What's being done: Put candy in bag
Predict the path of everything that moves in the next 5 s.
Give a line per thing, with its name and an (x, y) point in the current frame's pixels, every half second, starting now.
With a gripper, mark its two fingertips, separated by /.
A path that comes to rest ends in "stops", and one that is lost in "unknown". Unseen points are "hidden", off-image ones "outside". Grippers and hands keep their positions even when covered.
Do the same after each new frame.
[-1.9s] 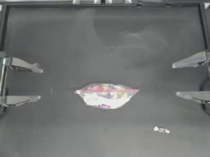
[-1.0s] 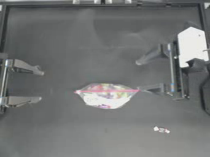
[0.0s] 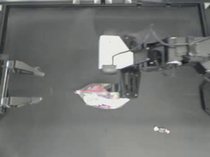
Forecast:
right gripper: (103, 66)/(104, 88) (93, 77)/(95, 97) (86, 81)/(88, 100) (83, 83)/(85, 99) (80, 85)/(81, 99) (78, 86)/(79, 99) (77, 87)/(79, 98) (78, 88)/(79, 97) (78, 89)/(79, 96) (78, 89)/(79, 95) (78, 90)/(79, 94)

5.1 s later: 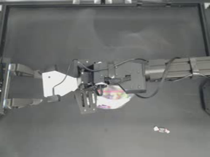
left gripper: (44, 77)/(43, 100) (45, 78)/(43, 100) (45, 79)/(43, 101) (47, 80)/(45, 101) (55, 81)/(54, 101) (67, 81)/(65, 100) (76, 81)/(75, 99) (80, 81)/(79, 97) (81, 83)/(80, 96) (81, 86)/(80, 95) (81, 88)/(80, 94)
right gripper: (78, 91)/(79, 93) (79, 91)/(79, 93) (79, 91)/(79, 92) (82, 91)/(82, 92) (86, 90)/(86, 92) stops

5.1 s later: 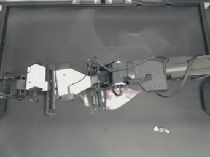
clear zip bag of candies with pink seal: (109, 97) (108, 97) (107, 96) (107, 97) (107, 97) (107, 97) (107, 97) (107, 97) (107, 97) (107, 96) (107, 93)
left gripper: (81, 89)/(80, 94) (80, 90)/(80, 92) (79, 90)/(79, 92) (79, 90)/(79, 92) (79, 90)/(79, 92) (79, 90)/(79, 92) (79, 91)/(79, 92) (79, 91)/(79, 92) (79, 91)/(79, 92) (79, 89)/(79, 90) (80, 86)/(80, 88)
right gripper: (87, 90)/(88, 91) (89, 90)/(89, 91) (93, 90)/(93, 91) (101, 90)/(102, 92) (111, 90)/(111, 92) (121, 91)/(121, 92) (130, 91)/(130, 93) (135, 91)/(135, 93) (137, 91)/(137, 92) (136, 88)/(136, 89) (134, 85)/(134, 87)

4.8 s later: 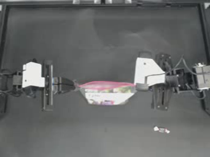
left gripper: (79, 86)/(79, 88) (81, 86)/(81, 88) (83, 86)/(83, 88) (85, 86)/(85, 88) (87, 86)/(87, 88) (89, 87)/(89, 89) stops
right gripper: (135, 85)/(135, 87) (132, 85)/(132, 87) (129, 86)/(129, 87) (126, 86)/(126, 88) (125, 87)/(125, 89) (124, 88)/(124, 89) (124, 87)/(124, 90) (125, 82)/(124, 94) (133, 77)/(131, 92) (141, 72)/(139, 91) (149, 69)/(147, 91)

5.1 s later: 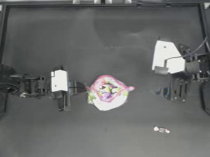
small white and red wrapped candy: (162, 130) (162, 130) (162, 130) (162, 130) (162, 130) (162, 130) (162, 130) (162, 130) hidden hidden (157, 124)
right gripper: (151, 69)/(149, 91) (164, 87)/(165, 110) (166, 100)/(169, 121) (163, 107)/(166, 126) (161, 114)/(163, 131) (158, 122)/(161, 136) (158, 125)/(160, 134) (159, 128)/(160, 132) (160, 128)/(160, 132) (159, 127)/(160, 130) (157, 122)/(157, 125)

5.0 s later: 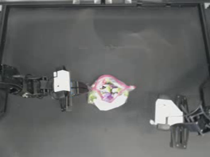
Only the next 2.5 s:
small white and red wrapped candy: (157, 124) (143, 102) (121, 90) (115, 90) (110, 91) (107, 91)
right gripper: (157, 122)/(157, 125) (143, 100)/(143, 103) (120, 88)/(120, 91) (114, 89)/(114, 92) (109, 89)/(109, 92) (106, 89)/(106, 93)

